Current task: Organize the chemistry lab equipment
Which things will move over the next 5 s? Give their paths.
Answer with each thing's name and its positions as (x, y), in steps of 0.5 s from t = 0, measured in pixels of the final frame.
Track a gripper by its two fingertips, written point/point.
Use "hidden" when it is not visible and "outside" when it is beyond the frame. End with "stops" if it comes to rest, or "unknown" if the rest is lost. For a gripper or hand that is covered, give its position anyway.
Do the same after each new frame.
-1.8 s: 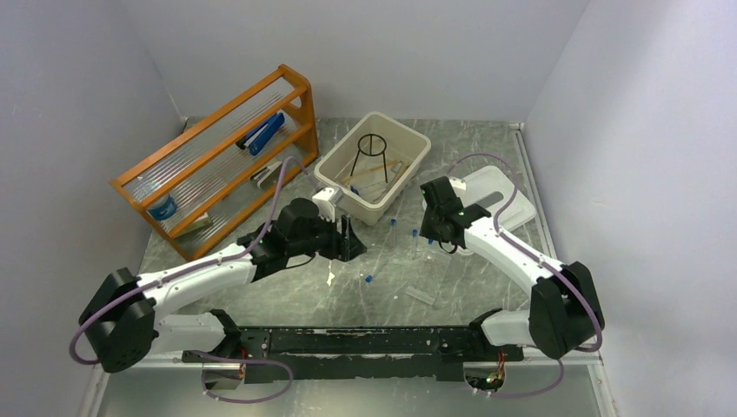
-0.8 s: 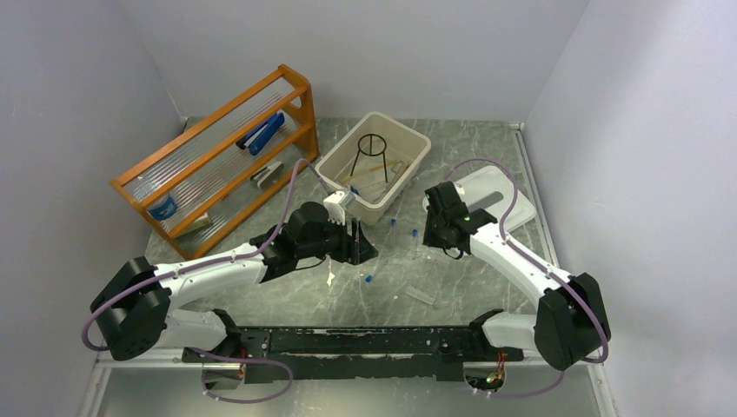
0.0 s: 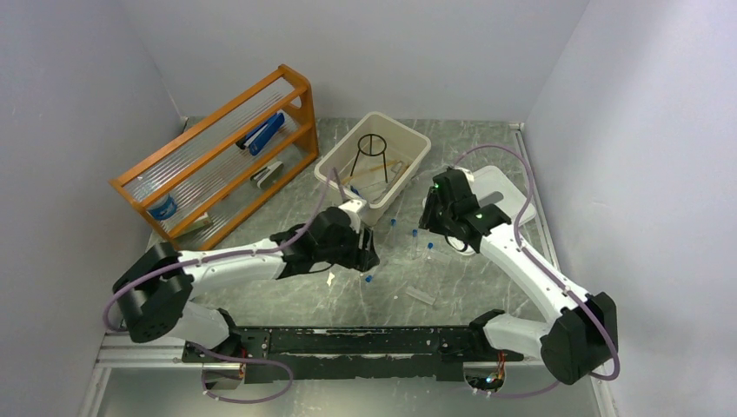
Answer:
blue-capped test tube: (368, 286) (368, 286) (367, 280) (364, 268) (366, 231) (370, 222) (369, 220) (367, 221) (362, 221) (359, 212) (361, 183)
robot's left gripper: (361, 254)/(379, 261) (379, 261)/(390, 268) (380, 265)/(383, 267) (375, 243)/(378, 244) (371, 201)/(374, 201) (377, 198)/(380, 197) (365, 194)/(380, 191) (356, 196)/(370, 194) (360, 220)/(364, 220) (352, 213)/(354, 213) (353, 176)/(353, 175)
robot's right gripper: (422, 221)/(435, 224) (425, 220)/(437, 225) (426, 220)/(439, 225) (415, 213)/(428, 218) (380, 220)/(393, 220) (372, 212)/(377, 212) (371, 214)/(373, 214) (366, 219)/(368, 217) (362, 231)/(363, 228) (360, 230)/(374, 215) (366, 185)/(371, 191)

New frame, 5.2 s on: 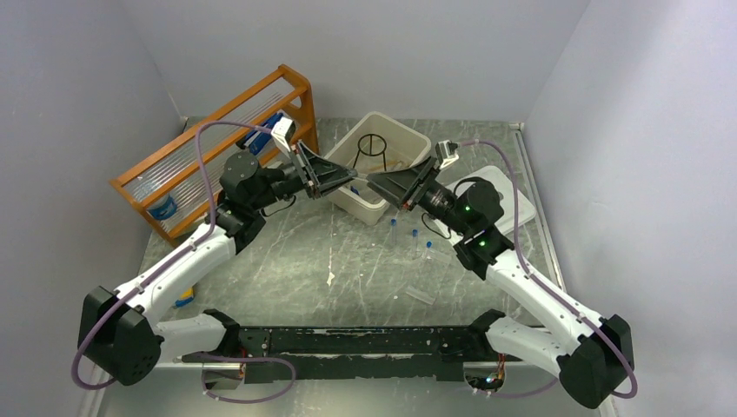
blue-capped test tube: (363, 177) (368, 181) (392, 209) (427, 242) hidden hidden hidden hidden hidden (427, 253) (427, 253)
robot's left gripper: (356, 174)/(356, 172) (356, 174)/(356, 173) (317, 176)/(335, 173) (288, 196)/(313, 196) (281, 199)/(307, 199) stops
robot's right gripper: (368, 175)/(369, 181) (367, 175)/(367, 176) (388, 192)/(390, 193) (429, 241)/(432, 242) (422, 249)/(426, 250) (423, 247)/(427, 248) (426, 250)/(429, 251) (425, 253)/(429, 253) (421, 251)/(434, 255) (419, 229)/(429, 231) (414, 226)/(423, 229)

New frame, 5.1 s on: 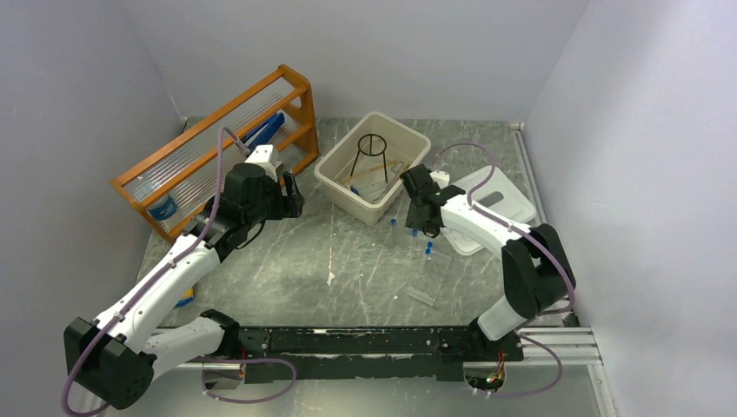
blue-capped test tube: (413, 240) (413, 238) (412, 233) (406, 225) (400, 222) (395, 225) (391, 231) (390, 232) (390, 230) (392, 226) hidden
robot's left gripper: (277, 199)/(303, 199) (283, 201)/(309, 202) (317, 202)/(339, 202) (379, 223)/(394, 223) (397, 224)/(400, 224) (395, 232)/(396, 233) (391, 232)/(391, 234) (387, 233)/(388, 235) (386, 236)/(387, 237) (382, 221)/(388, 238) (355, 195)/(375, 213)
robot's right gripper: (413, 226)/(423, 229) (411, 233)/(415, 234) (414, 221)/(417, 222) (404, 203)/(407, 204) (393, 204)/(396, 206) (392, 203)/(403, 208) (391, 221)/(398, 223) (390, 223)/(396, 225) (391, 222)/(396, 224) (396, 221)/(399, 222) (439, 225)/(443, 225)

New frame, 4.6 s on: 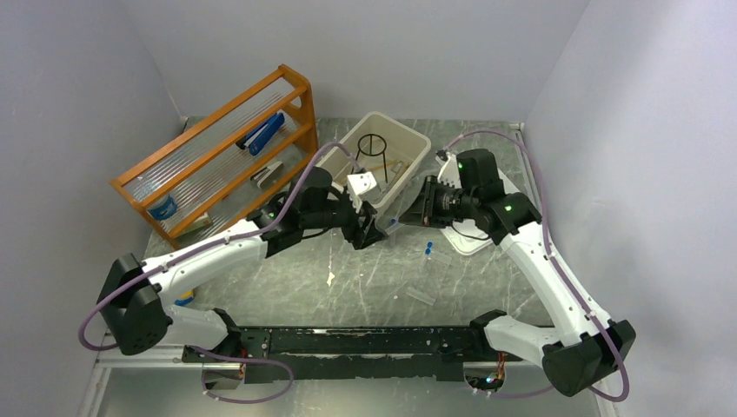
blue-capped test tube: (393, 226) hidden hidden hidden hidden hidden hidden hidden hidden (425, 260) (425, 260)
robot's left gripper: (378, 215)/(388, 236) (351, 196)/(373, 213) (322, 186)/(347, 194) (308, 190)/(332, 191) (310, 195)/(333, 197) (309, 198)/(333, 200) (309, 199)/(332, 201) stops
robot's right gripper: (401, 219)/(404, 220) (441, 228)/(444, 229) (417, 253)/(421, 254) (424, 257)/(428, 258) (425, 249)/(428, 250) (422, 251)/(426, 252) (425, 253)/(429, 254) (423, 253)/(427, 253) (422, 256)/(431, 257) (414, 235)/(429, 238) (392, 233)/(405, 234)

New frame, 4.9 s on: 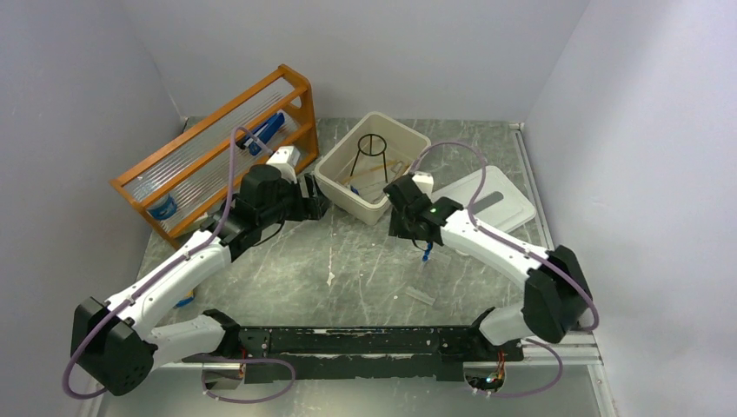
robot's left gripper: (306, 201)/(330, 202) (306, 204)/(330, 204) (306, 205)/(330, 205) (306, 205)/(330, 206) (306, 205)/(330, 206) (328, 217)/(348, 218) (377, 233)/(388, 234) (388, 231)/(389, 231) (385, 234)/(385, 235) (380, 233)/(380, 234) (375, 225)/(381, 236)
robot's right gripper: (395, 229)/(409, 231) (390, 237)/(397, 237) (394, 240)/(397, 240) (396, 253)/(404, 254) (398, 237)/(401, 237) (396, 216)/(399, 216) (385, 206)/(387, 207) (384, 207)/(389, 210) (385, 215)/(393, 218) (387, 218)/(392, 220) (390, 220)/(392, 221)

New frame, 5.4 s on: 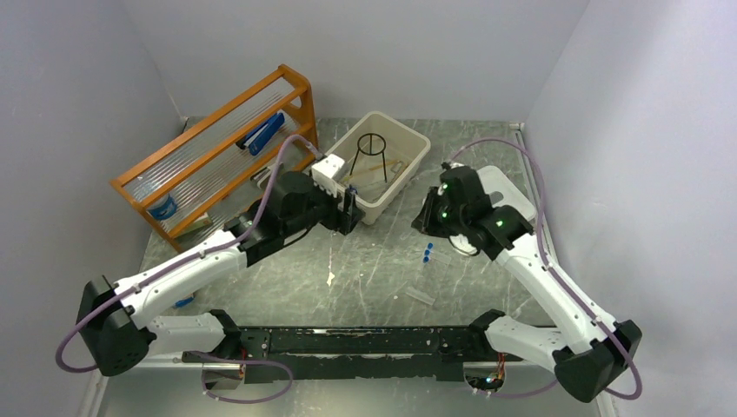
robot's left gripper: (343, 198)/(364, 212) (295, 181)/(320, 182) (293, 186)/(319, 186) (294, 187)/(319, 187) stops
robot's right gripper: (414, 225)/(418, 225) (411, 252)/(415, 252) (421, 262)/(425, 263) (419, 260)/(423, 261) (419, 259)/(424, 260) (417, 261)/(430, 264) (422, 248)/(437, 252) (422, 254)/(437, 257) (424, 258)/(436, 260) stops

